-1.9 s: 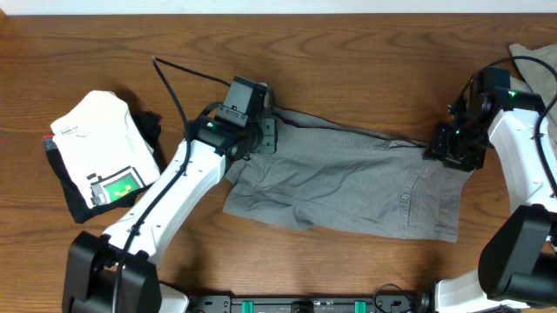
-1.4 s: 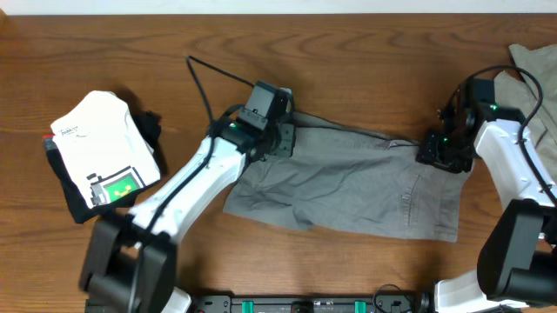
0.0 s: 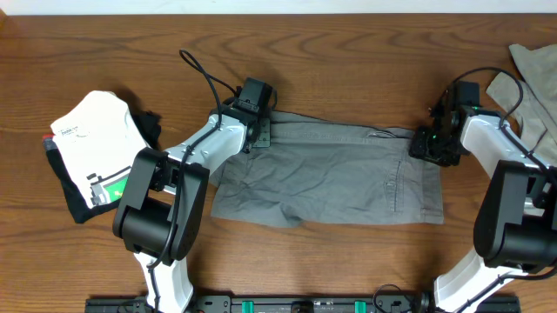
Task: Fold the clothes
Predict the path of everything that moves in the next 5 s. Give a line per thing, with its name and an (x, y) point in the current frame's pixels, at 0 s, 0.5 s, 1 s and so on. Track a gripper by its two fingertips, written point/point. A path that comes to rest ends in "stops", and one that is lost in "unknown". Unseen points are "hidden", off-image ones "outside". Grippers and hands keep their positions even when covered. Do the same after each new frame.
grey shorts: (324, 172) (320, 172) (320, 172) (320, 172) (319, 171) (319, 171) (319, 170) (319, 168) (319, 166) (329, 168) (342, 172)
robot's left gripper: (246, 136)/(254, 136) (229, 127)/(251, 127) (238, 139)/(262, 140) (262, 152)/(283, 155) (275, 158)/(292, 162) (275, 158)/(293, 162) (276, 157)/(294, 161) (276, 157)/(294, 161) (276, 157)/(294, 161) (273, 179)/(291, 182) (307, 175)/(321, 174)
robot's right gripper: (412, 151)/(427, 156) (455, 151)/(481, 165) (419, 195)/(439, 209) (414, 196)/(432, 209) (414, 194)/(429, 209) (425, 198)/(433, 216) (416, 198)/(421, 216) (426, 180)/(430, 190) (435, 181)/(436, 182) (439, 184)/(439, 184) (466, 172)/(466, 172)

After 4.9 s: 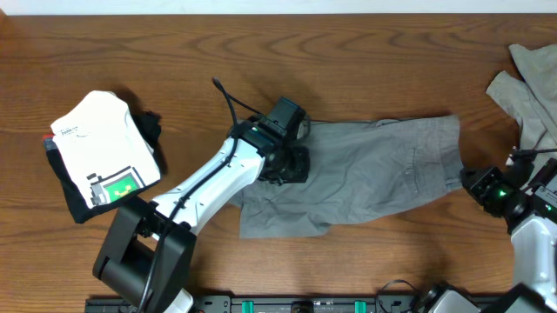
grey shorts: (341, 171) (342, 175) (341, 174) (340, 167) (317, 162) (311, 163) (308, 163) (306, 162) (318, 169) (324, 176) (325, 176)
robot's left gripper: (297, 175)/(310, 174) (341, 196)/(353, 195) (337, 198)/(348, 195) (346, 190)/(357, 187) (344, 194)/(353, 193) (287, 170)/(298, 168) (226, 145)/(236, 142) (227, 159)/(236, 155) (256, 169)/(265, 167) (268, 167)/(277, 165) (262, 171)/(271, 168)
robot's right gripper: (465, 171)/(465, 171) (465, 176)/(465, 176) (462, 180)/(462, 180) (433, 144)/(433, 144) (364, 142)/(364, 142) (364, 136)/(364, 136) (372, 128)/(372, 128) (376, 127)/(376, 127) (360, 123)/(360, 123) (305, 152)/(305, 152) (296, 157)/(307, 149)

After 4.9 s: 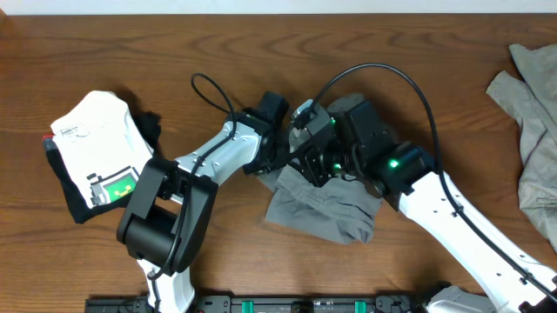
grey shorts: (326, 176) (324, 176) (324, 177) (324, 178) (320, 180) (313, 179) (317, 182) (309, 181) (296, 177) (294, 177) (299, 178)
robot's left gripper: (268, 168)/(277, 165) (222, 149)/(231, 145) (289, 146)/(306, 143) (303, 188)/(320, 186) (284, 184)/(301, 183) (261, 147)/(279, 141) (294, 205)/(314, 204) (259, 199)/(278, 195) (232, 179)/(264, 171) (210, 172)/(248, 162) (257, 175)/(287, 165)
robot's right gripper: (288, 159)/(299, 150) (363, 145)/(368, 143) (352, 159)/(358, 158) (343, 180)/(349, 179) (341, 184)/(348, 183) (353, 135)/(365, 132) (353, 148)/(362, 145) (353, 181)/(361, 180) (336, 186)/(343, 183) stops

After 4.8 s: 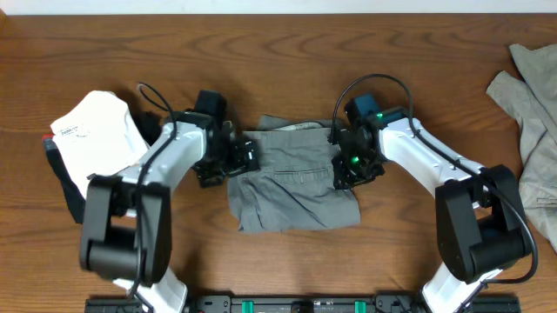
grey shorts: (294, 177) (307, 180) (242, 163) (174, 141) (136, 129) (122, 135) (109, 139) stops
robot's left gripper: (227, 180)/(262, 169) (288, 174)/(291, 174) (237, 164)/(239, 164) (147, 124)/(149, 124) (109, 117)/(111, 117) (88, 130)/(89, 130) (41, 160)/(71, 138) (39, 167)/(60, 138) (50, 107)/(55, 102) (71, 125)/(73, 120) (78, 138)/(79, 130)
robot's right gripper: (335, 186)/(344, 184) (336, 187)/(344, 185) (357, 170)/(365, 169) (389, 164)/(399, 164) (391, 166)/(400, 165) (391, 168)/(401, 168) (391, 170)/(401, 169) (391, 171)/(401, 170) (392, 171)/(402, 170) (393, 175)/(403, 175) (393, 179)/(403, 178)

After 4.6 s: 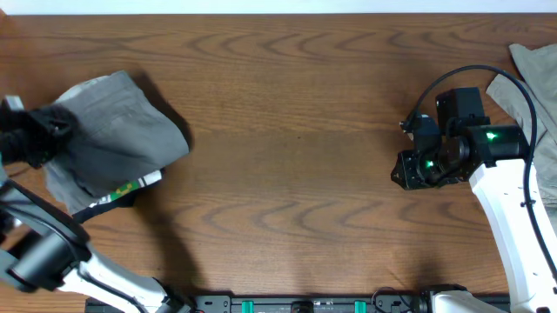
robot's left gripper: (72, 133)/(74, 128) (78, 138)/(79, 128) (77, 140)/(79, 117) (66, 124)/(78, 102) (122, 87)/(159, 80) (171, 92)/(215, 95) (171, 134)/(215, 133) (153, 187)/(202, 188) (149, 198)/(199, 199) stops
robot's right gripper: (393, 177)/(403, 176) (393, 178)/(403, 178) (391, 178)/(405, 177) (379, 176)/(416, 173) (375, 152)/(416, 147) (374, 118)/(416, 111) (402, 140)/(451, 136) (405, 194)/(455, 190) (402, 217)/(449, 214) (405, 217)/(455, 212) (394, 190)/(442, 181)

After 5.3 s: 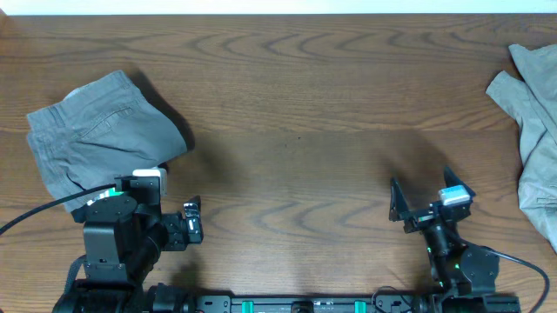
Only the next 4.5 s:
robot's left gripper: (149, 198)/(199, 199) (149, 198)/(199, 199) (149, 198)/(199, 199) (149, 198)/(199, 199) (146, 213)/(197, 217) (161, 197)/(207, 202) (156, 176)/(203, 178) (147, 177)/(194, 175) stops

